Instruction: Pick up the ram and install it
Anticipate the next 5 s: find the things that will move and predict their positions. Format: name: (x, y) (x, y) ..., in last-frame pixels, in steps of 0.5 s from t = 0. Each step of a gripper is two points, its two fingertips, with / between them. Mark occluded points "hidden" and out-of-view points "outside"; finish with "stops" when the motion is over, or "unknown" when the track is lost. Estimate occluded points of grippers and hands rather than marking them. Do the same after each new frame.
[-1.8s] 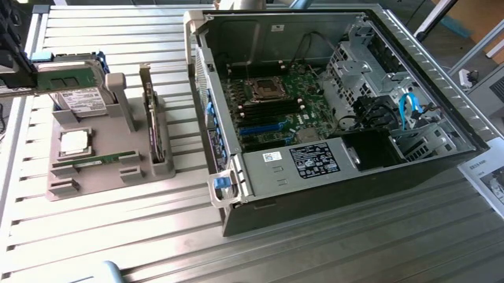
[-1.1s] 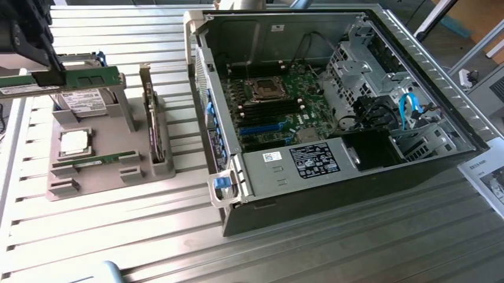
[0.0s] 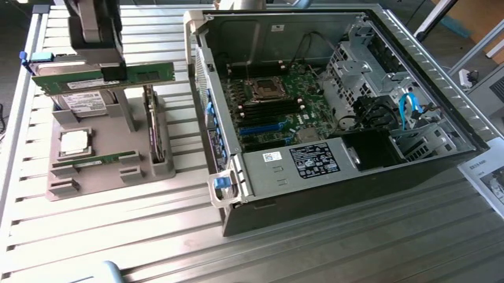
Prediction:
green RAM stick: (105, 79) (123, 77) (139, 76) (154, 75) (173, 74) (197, 72) (226, 70) (255, 68) (275, 66) (290, 65) (305, 64)
gripper: (118, 71)/(118, 73) (133, 70)/(134, 72) (147, 69)/(148, 71) (162, 68)/(162, 70) (176, 67)/(177, 69) (205, 65)/(205, 67) (233, 63)/(233, 65) (258, 61)/(259, 63) (284, 59)/(285, 61) (296, 59)/(297, 60) (314, 57)/(315, 59)

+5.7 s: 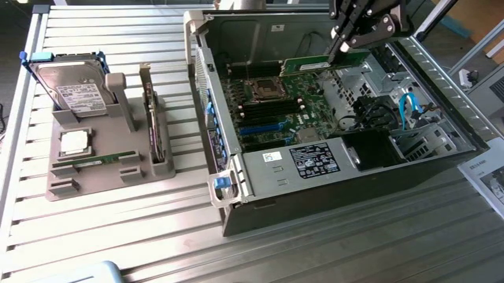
green RAM stick: (325, 63) (331, 63) (337, 62) (338, 62) (336, 61) (332, 60) (323, 58) (317, 60) (313, 62) (308, 64) (305, 66)
gripper: (334, 56)/(335, 58) (344, 55)/(345, 57) (344, 55)/(345, 57) (344, 55)/(345, 57) (344, 55)/(345, 57) (338, 52)/(339, 54) (329, 51)/(330, 52) (323, 52)/(324, 54) (319, 55)/(320, 57) (313, 59)/(314, 60) (310, 61)/(310, 62)

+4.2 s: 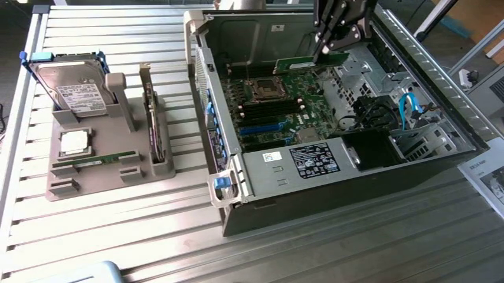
green RAM stick: (310, 63) (307, 65) (303, 67) (298, 69) (295, 71) (292, 73) (287, 77) (283, 80) (281, 85) (279, 90) (277, 95)
gripper: (317, 57)/(318, 58) (311, 60)/(312, 61) (308, 62)/(309, 63) (304, 64)/(304, 65) (299, 66)/(300, 67) (295, 69)/(296, 70) (291, 73)/(291, 74) (287, 75)/(288, 76) (285, 80)/(285, 81) (284, 85)/(285, 86) (282, 92)/(283, 94)

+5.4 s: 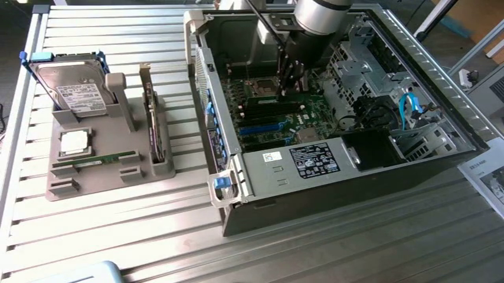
green RAM stick: (276, 100) (275, 102) (275, 104) (275, 105) (274, 106) (274, 107) stops

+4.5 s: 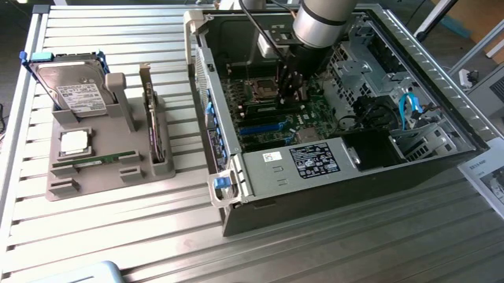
gripper: (281, 104)/(281, 105) (281, 105)/(281, 106) (280, 105)/(281, 106) (280, 105)/(281, 107) (279, 103)/(282, 109) (281, 100)/(283, 107) (284, 91)/(287, 97) (285, 88)/(288, 94) (288, 91)/(288, 91) (293, 91)/(293, 91) (293, 91)/(293, 91)

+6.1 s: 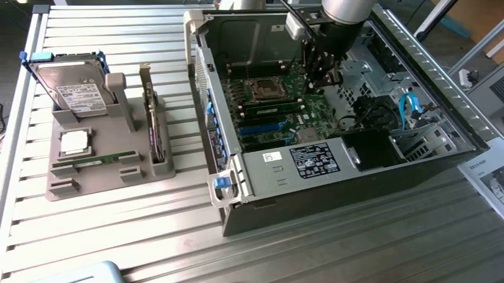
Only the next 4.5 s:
gripper: (309, 90)/(309, 90) (307, 92)/(307, 92) (305, 95)/(305, 95) (305, 97)/(305, 97) (303, 100)/(304, 100) (303, 100)/(303, 100) (303, 101)/(303, 101) (303, 102)/(303, 102) (303, 100)/(304, 100) (305, 97)/(305, 97)

